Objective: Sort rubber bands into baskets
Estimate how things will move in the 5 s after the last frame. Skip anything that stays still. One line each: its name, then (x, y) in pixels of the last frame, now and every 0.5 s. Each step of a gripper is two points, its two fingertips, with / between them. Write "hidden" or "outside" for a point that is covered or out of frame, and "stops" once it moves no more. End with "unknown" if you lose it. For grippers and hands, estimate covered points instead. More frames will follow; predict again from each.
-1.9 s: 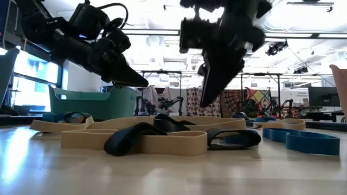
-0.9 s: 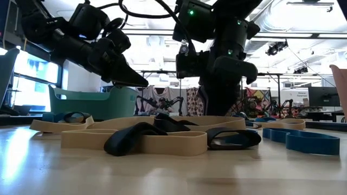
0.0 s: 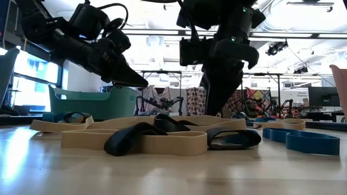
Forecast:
black rubber band: hidden hidden hidden (210, 112) (253, 81) hidden hidden hidden hidden hidden hidden
robot's left gripper: (147, 85)/(147, 84) (147, 85)/(147, 84) (147, 85)/(147, 84) (147, 85)/(147, 85) (147, 86)/(147, 85) (147, 85)/(147, 85) (148, 86)/(147, 85) (148, 86)/(147, 85) (146, 89)/(146, 89) (128, 104)/(128, 104) (105, 109)/(104, 110)
robot's right gripper: (208, 121)/(207, 122) (209, 127)/(208, 128) (213, 137)/(212, 137) (212, 117)/(212, 117) (250, 76)/(250, 76) outside outside outside outside (258, 32)/(257, 32) (210, 36)/(210, 36)

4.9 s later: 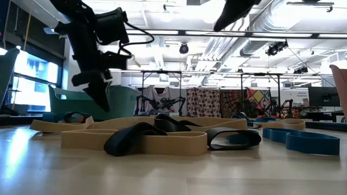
black rubber band: (99, 121) (99, 121) (99, 121) (103, 116) (124, 93) (138, 67) (144, 56) (150, 50) (154, 46) (160, 54) (190, 43)
robot's left gripper: (108, 109)/(107, 110) (98, 114)/(97, 117) (99, 123)/(97, 125) (102, 118)/(102, 118) (129, 92)/(129, 92) (143, 58)/(143, 58) (146, 48)/(146, 48) (150, 44)/(150, 44) (150, 40)/(150, 40) (155, 47)/(151, 41) (162, 48)/(157, 40)
robot's right gripper: (215, 32)/(215, 32) (205, 49)/(205, 49) (204, 48)/(204, 48) (204, 47)/(204, 47) (181, 60)/(182, 61) (156, 64)/(161, 62) (148, 55)/(152, 52) (152, 46)/(157, 43) (152, 42)/(152, 42) (157, 49)/(157, 49) (183, 43)/(183, 43)

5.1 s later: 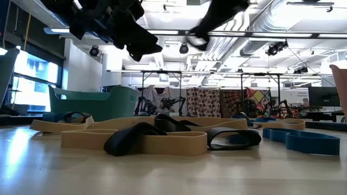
robot's left gripper: (161, 50)/(156, 42) (158, 56)/(153, 49) (149, 69)/(143, 63) (146, 73)/(141, 68) (159, 48)/(156, 44) (161, 46)/(160, 44) (161, 46)/(160, 45) (161, 46)/(160, 44) (161, 46)/(160, 44) (161, 46)/(160, 44) (168, 38)/(167, 36)
robot's right gripper: (197, 37)/(197, 37) outside outside outside (327, 28)/(322, 34) (222, 79)/(222, 80) (219, 107)/(220, 107) (219, 117)/(221, 117) (221, 125)/(222, 123) (219, 125)/(219, 125) (230, 78)/(230, 78)

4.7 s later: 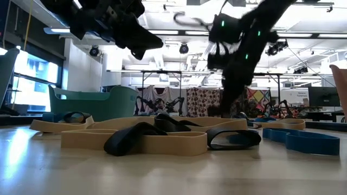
black rubber band: (252, 125) (252, 125) (252, 125) (252, 125) (252, 125) (252, 125) (252, 125) (252, 125) (254, 120) (265, 92) (276, 65)
robot's left gripper: (162, 44)/(160, 43) (169, 38)/(168, 36) (169, 37)/(168, 36) (169, 37)/(168, 35) (169, 37)/(168, 36) (169, 40)/(169, 39) (167, 46)/(167, 44) (167, 46)/(166, 45) (167, 47)/(166, 45) (166, 49)/(165, 47) (165, 50)/(164, 49)
robot's right gripper: (220, 111)/(220, 111) (255, 62)/(255, 62) outside outside outside (277, 37)/(278, 38) (253, 104)/(257, 103) (247, 117)/(254, 116) (251, 128)/(258, 128) (250, 122)/(250, 122) (243, 77)/(243, 77)

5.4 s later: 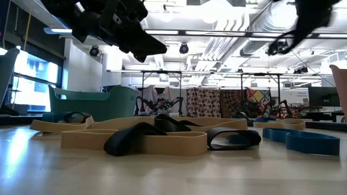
robot's left gripper: (165, 50)/(164, 49) (166, 51)/(165, 49) (166, 51)/(165, 50) (167, 53)/(166, 52) (173, 56)/(173, 56) (163, 65)/(163, 65) stops
robot's right gripper: (298, 45)/(298, 45) outside outside outside (266, 28)/(270, 36) (217, 54)/(217, 66) (195, 91)/(196, 100) (201, 125)/(202, 128) (199, 138)/(200, 139) (202, 114)/(202, 115) (202, 113)/(203, 117)

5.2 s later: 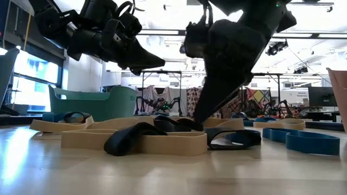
robot's right gripper: (194, 120)/(196, 123) (191, 128)/(192, 129) (216, 74)/(217, 74) outside outside outside outside (277, 47)/(280, 51) (204, 93)/(208, 94) (208, 113)/(212, 111) (208, 130)/(210, 127)

